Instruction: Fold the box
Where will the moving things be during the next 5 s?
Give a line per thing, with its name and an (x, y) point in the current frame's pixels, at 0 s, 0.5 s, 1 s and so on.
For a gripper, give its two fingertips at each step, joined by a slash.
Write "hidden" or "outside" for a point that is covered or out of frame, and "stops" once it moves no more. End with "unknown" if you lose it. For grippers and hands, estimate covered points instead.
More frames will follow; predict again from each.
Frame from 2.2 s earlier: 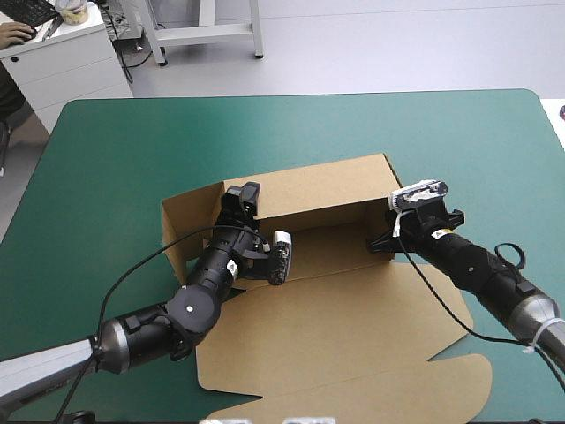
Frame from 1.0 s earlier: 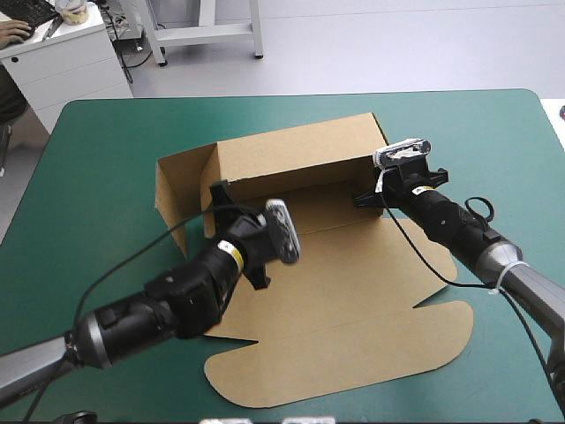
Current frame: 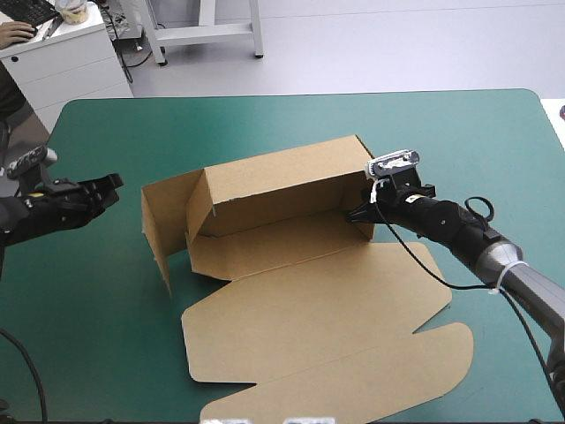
brown cardboard box: (307, 286) (323, 277) (323, 294) (321, 297) (318, 299) (318, 299) (318, 299) (318, 299) (316, 299) (320, 295) (321, 277)
left gripper: (117, 179)/(116, 194) (121, 216)/(124, 234) (121, 217)/(124, 235) (120, 216)/(123, 234) (118, 215)/(121, 233) (119, 215)/(121, 234) (119, 216)/(122, 234) (119, 216)/(122, 234) (119, 216)/(122, 234) (122, 219)/(122, 235) (129, 229)/(127, 241)
right gripper: (361, 205)/(368, 202) (395, 181)/(402, 181) (395, 209)/(402, 209) (384, 205)/(405, 204) (372, 200)/(409, 196) (379, 179)/(425, 178) (390, 183)/(437, 184) (376, 202)/(425, 206) (374, 214)/(408, 219) (389, 207)/(396, 208) (395, 186)/(402, 186)

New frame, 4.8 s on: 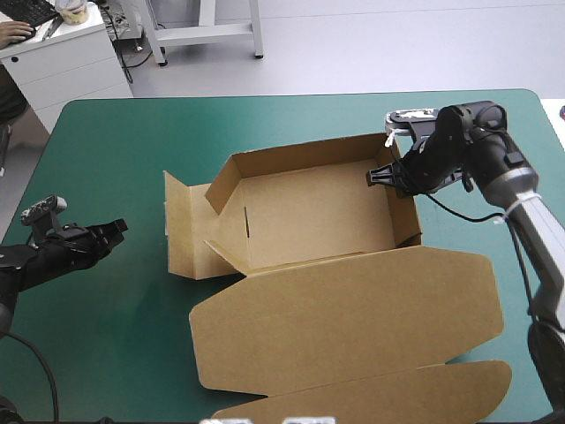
brown cardboard box: (335, 286) (299, 262) (295, 261) (326, 268) (332, 267) (336, 269) (318, 270) (297, 265) (287, 263) (281, 256) (275, 253)
left gripper: (124, 223)/(122, 238) (135, 238)/(135, 247) (159, 233)/(160, 241) (202, 207)/(203, 211) (206, 190)/(207, 196) (217, 201)/(219, 208) (211, 210)/(212, 217) (200, 206)/(201, 211) (203, 203)/(201, 210) (211, 190)/(200, 197) (205, 186)/(191, 190)
right gripper: (397, 193)/(404, 193) (392, 175)/(399, 175) (384, 175)/(392, 175) (379, 167)/(386, 167) (382, 166)/(389, 166) (379, 167)/(386, 167) (352, 169)/(359, 168) (339, 167)/(346, 167) (333, 166)/(340, 166) (337, 164)/(344, 164) (341, 164)/(348, 164)

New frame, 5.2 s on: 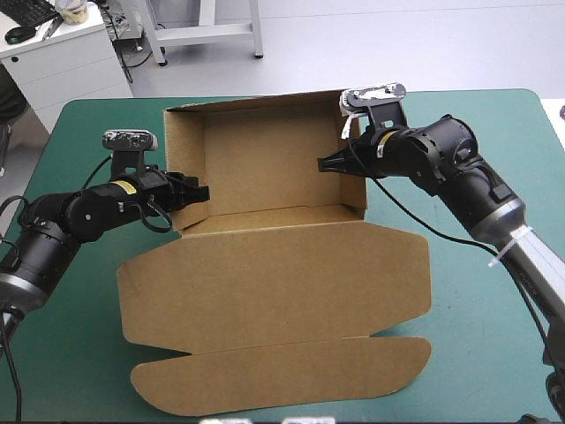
brown cardboard box: (274, 253) (277, 270) (281, 284) (288, 291) (289, 290) (288, 289) (288, 289) (288, 289) (288, 289) (289, 290) (316, 287)
left gripper: (201, 187)/(187, 189) (212, 187)/(202, 187) (222, 190)/(215, 189) (231, 200)/(224, 199) (234, 202)/(221, 201) (238, 199)/(204, 193) (222, 168)/(190, 163) (177, 197)/(142, 189) (125, 239)/(87, 230) (87, 289)/(42, 280) (92, 323)/(44, 311)
right gripper: (343, 164)/(350, 164) (354, 180)/(361, 180) (362, 193)/(369, 193) (365, 205)/(372, 205) (359, 206)/(374, 205) (349, 201)/(389, 199) (347, 175)/(392, 174) (345, 183)/(391, 182) (343, 196)/(388, 196) (344, 211)/(382, 212) (385, 206)/(392, 206)

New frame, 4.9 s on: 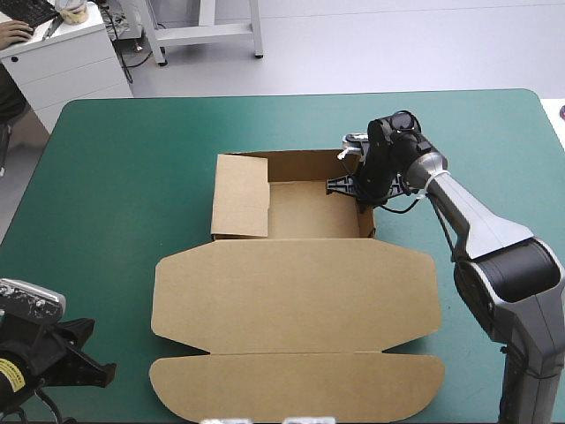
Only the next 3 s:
brown cardboard box: (296, 294) (413, 250) (470, 234) (477, 236) stops
left gripper: (91, 322)/(42, 311) (99, 326)/(50, 312) (102, 326)/(53, 313) (101, 321)/(50, 309) (96, 310)/(43, 301) (91, 314)/(28, 324) (98, 319)/(32, 339)
right gripper: (361, 211)/(368, 211) (499, 181)/(506, 183) (554, 179)/(563, 183) (523, 179)/(551, 184) (468, 170)/(518, 171) (463, 261)/(521, 252) (464, 299)/(524, 304)

